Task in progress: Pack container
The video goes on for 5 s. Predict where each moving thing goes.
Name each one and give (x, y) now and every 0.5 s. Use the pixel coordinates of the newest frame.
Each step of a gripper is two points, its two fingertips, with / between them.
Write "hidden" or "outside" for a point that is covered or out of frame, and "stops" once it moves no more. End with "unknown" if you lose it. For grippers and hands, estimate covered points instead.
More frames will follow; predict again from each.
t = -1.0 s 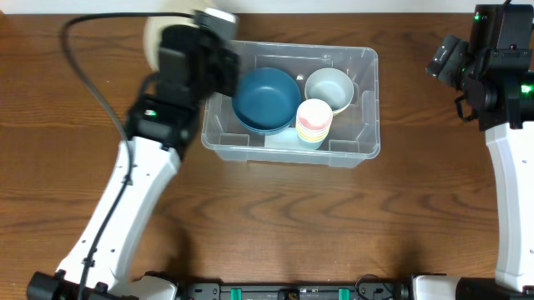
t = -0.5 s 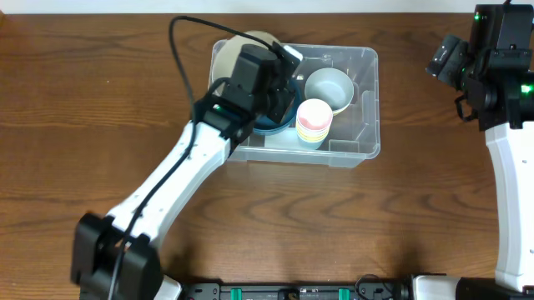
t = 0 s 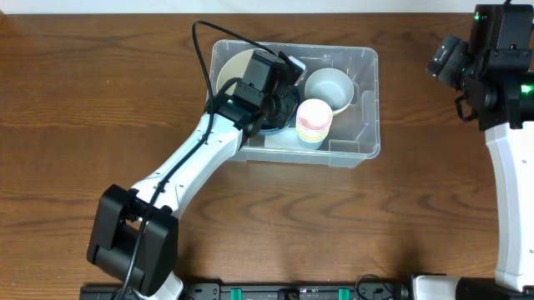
cream bowl: (253, 83) (259, 90) (266, 97) stops
robot's left gripper: (286, 95)/(287, 96) (275, 88)/(300, 106) (229, 57)/(271, 80) (171, 109)/(225, 137) (131, 200)/(184, 225) (110, 200)/(167, 204) (124, 163)/(177, 165) (131, 156)/(182, 158) (147, 167)/(192, 169) stops

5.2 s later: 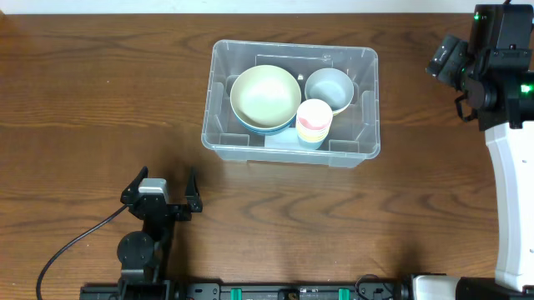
robot's right gripper: (447, 53)/(496, 76) (455, 54)/(505, 79) (460, 82)/(505, 107) (419, 150)/(458, 163) (409, 162)/(447, 173) (404, 163)/(447, 171) (403, 165)/(449, 169) stops

